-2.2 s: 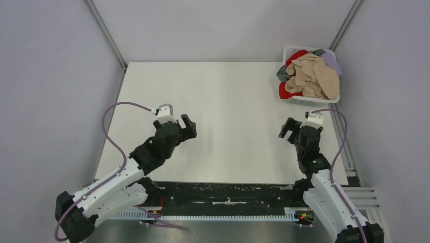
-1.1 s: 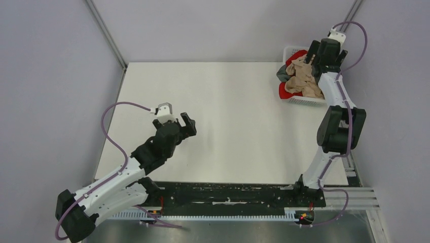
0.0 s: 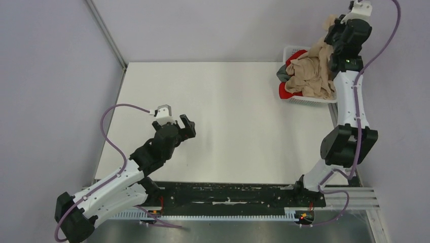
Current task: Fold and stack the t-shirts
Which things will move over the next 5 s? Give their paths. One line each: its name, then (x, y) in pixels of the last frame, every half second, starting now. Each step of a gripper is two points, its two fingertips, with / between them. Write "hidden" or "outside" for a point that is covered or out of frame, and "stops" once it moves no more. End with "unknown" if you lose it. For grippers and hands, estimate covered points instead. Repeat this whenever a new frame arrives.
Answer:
tan t-shirt: (314, 70) (274, 75) (221, 106) (219, 138) (220, 138) (220, 138) (220, 138) (220, 137) (221, 134) (219, 127) (220, 125)
robot's left gripper: (175, 126)/(193, 122) (176, 126)/(194, 123) (174, 128)/(191, 124) (172, 138)/(189, 133) (172, 148)/(188, 140) (170, 152)/(186, 144) (164, 149)/(179, 138) (181, 134)/(181, 134) (176, 113)/(176, 113) (152, 96)/(152, 97) (105, 112)/(105, 112)
robot's right gripper: (332, 27)/(333, 27) outside (239, 41)/(239, 41) (254, 129)/(254, 129) (261, 132)/(261, 132) (261, 132)/(262, 132) (262, 130)/(262, 130) (262, 130)/(262, 130) (264, 114)/(265, 114) (279, 91)/(280, 90) (343, 97)/(344, 96)

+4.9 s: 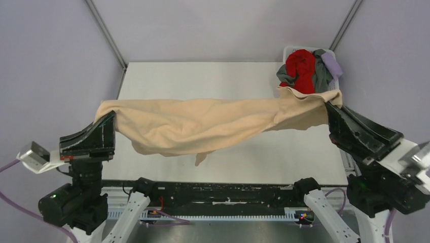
tan t-shirt: (212, 123) (251, 135) (238, 148) (235, 149) (236, 146) (235, 139) (232, 126) (231, 121) stops
robot's left gripper: (111, 107)/(112, 107) (120, 102)/(120, 103) (160, 124)/(173, 111) (173, 118)/(186, 108) (191, 135)/(204, 126) (191, 134)/(204, 125) (193, 116)/(206, 107) (176, 120)/(192, 112) (180, 131)/(194, 127) (188, 128)/(190, 127) (187, 126)/(189, 125)
robot's right gripper: (330, 94)/(331, 93) (334, 45)/(335, 45) (252, 86)/(262, 83) (247, 81)/(267, 76) (250, 135)/(268, 132) (244, 125)/(262, 122) (242, 101)/(259, 98) (243, 111)/(261, 105) (238, 128)/(254, 121) stops

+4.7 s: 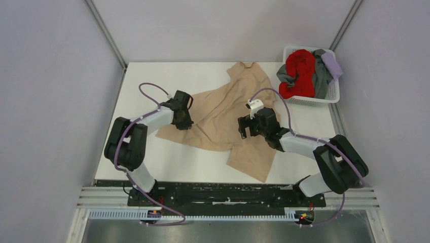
tan t-shirt: (230, 119) (230, 119) (229, 119) (226, 118) (222, 115) (220, 113) stops
robot's left gripper: (188, 128)/(190, 127) (187, 126)/(189, 126) (186, 115)/(186, 115) (180, 85)/(180, 85) (170, 76)/(170, 76) (153, 70)/(168, 64) (166, 103)/(179, 93) (169, 128)/(181, 117) (153, 135)/(167, 123) (148, 161)/(159, 145) (150, 165)/(158, 153)
robot's right gripper: (239, 129)/(255, 122) (237, 132)/(253, 124) (237, 136)/(253, 128) (239, 139)/(255, 130) (239, 139)/(254, 130) (239, 138)/(254, 129) (241, 130)/(258, 123) (242, 134)/(260, 129) (245, 135)/(263, 130) (255, 147)/(273, 141) (254, 149)/(271, 142)

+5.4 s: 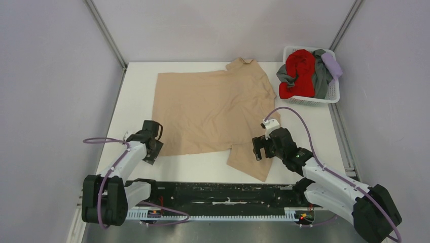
robot's left gripper: (152, 160)/(158, 149) (155, 148)/(155, 148) (154, 146)/(154, 146) (154, 147)/(154, 147) (149, 153)/(149, 153) (153, 146)/(153, 146) (156, 128)/(156, 128) (156, 113)/(156, 113) (155, 116)/(163, 101) (160, 107)/(171, 93) (173, 117)/(184, 105)
robot's right gripper: (253, 150)/(271, 143) (253, 151)/(270, 144) (245, 167)/(258, 157) (249, 167)/(251, 166) (250, 183)/(251, 182) (249, 163)/(249, 163) (251, 135)/(252, 134) (251, 118)/(252, 117) (243, 106)/(251, 101) (244, 116)/(261, 108) (242, 133)/(258, 126)

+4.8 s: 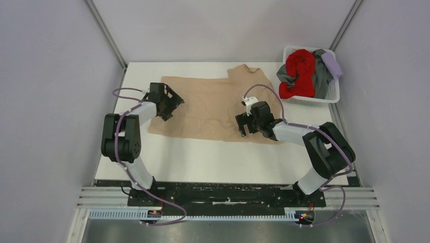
tan t-shirt: (219, 107) (219, 123) (220, 130) (220, 130) (220, 130) (220, 130) (220, 130) (220, 130) (220, 130) (220, 132) (221, 137)
robot's left gripper: (173, 115)/(183, 103) (172, 138)/(182, 125) (160, 128)/(172, 115) (149, 108)/(162, 97) (150, 109)/(162, 99) (149, 107)/(159, 97) (152, 105)/(160, 97) (157, 101)/(157, 101) (161, 107)/(161, 107) (160, 113)/(160, 113) (153, 116)/(153, 116)
robot's right gripper: (240, 129)/(256, 122) (252, 148)/(268, 141) (248, 130)/(265, 123) (237, 76)/(247, 67) (233, 78)/(242, 70) (235, 85)/(242, 78) (240, 83)/(246, 77) (244, 81)/(245, 80) (248, 83)/(248, 82) (252, 103)/(252, 103) (263, 110)/(263, 110)

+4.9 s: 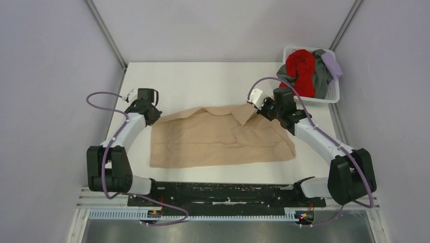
tan t-shirt: (220, 136) (221, 139) (221, 140) (221, 140) (221, 140) (215, 135) (212, 128) (215, 124) (220, 122) stops
robot's left gripper: (155, 118)/(155, 118) (148, 118)/(148, 118) (147, 128)/(147, 128) (138, 137)/(148, 121) (174, 131)/(185, 119) (173, 141)/(185, 130) (188, 147)/(199, 137) (210, 149)/(222, 140) (213, 154)/(230, 149) (180, 164)/(198, 159) (184, 176)/(197, 173)
robot's right gripper: (261, 109)/(261, 108) (266, 114)/(266, 114) (266, 129)/(267, 128) (263, 146)/(275, 129) (252, 135)/(271, 132) (248, 127)/(266, 128) (225, 90)/(239, 91) (216, 79)/(229, 79) (219, 70)/(233, 68) (242, 118)/(259, 114) (242, 164)/(253, 160)

